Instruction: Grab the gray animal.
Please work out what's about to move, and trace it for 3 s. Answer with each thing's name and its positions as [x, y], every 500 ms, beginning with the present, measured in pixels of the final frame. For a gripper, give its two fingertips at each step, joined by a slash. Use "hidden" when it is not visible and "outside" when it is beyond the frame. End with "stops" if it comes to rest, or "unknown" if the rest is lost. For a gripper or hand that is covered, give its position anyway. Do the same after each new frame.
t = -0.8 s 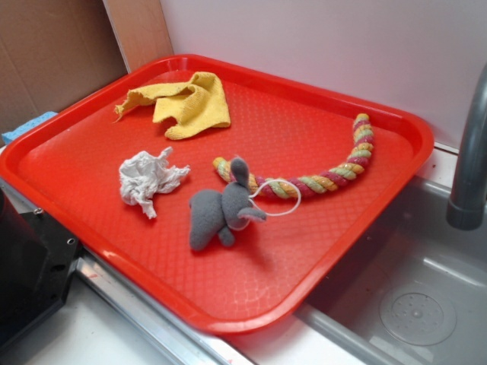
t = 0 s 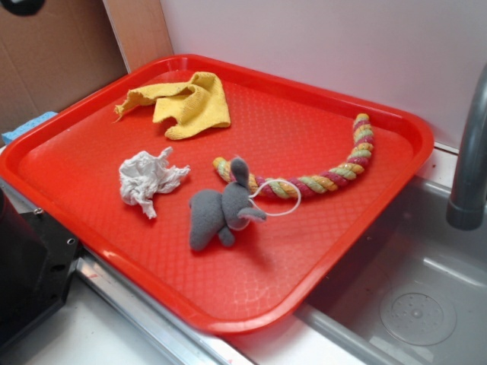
gray plush bunny: [224, 210] [224, 210] [224, 210] [223, 210] [222, 210] [205, 190] [147, 71]
robot's right gripper: outside/[38, 10] [114, 25]/[120, 59] [195, 114]/[198, 158] [219, 188]/[223, 239] [223, 211]/[229, 262] [210, 222]/[215, 262] [149, 103]/[179, 123]

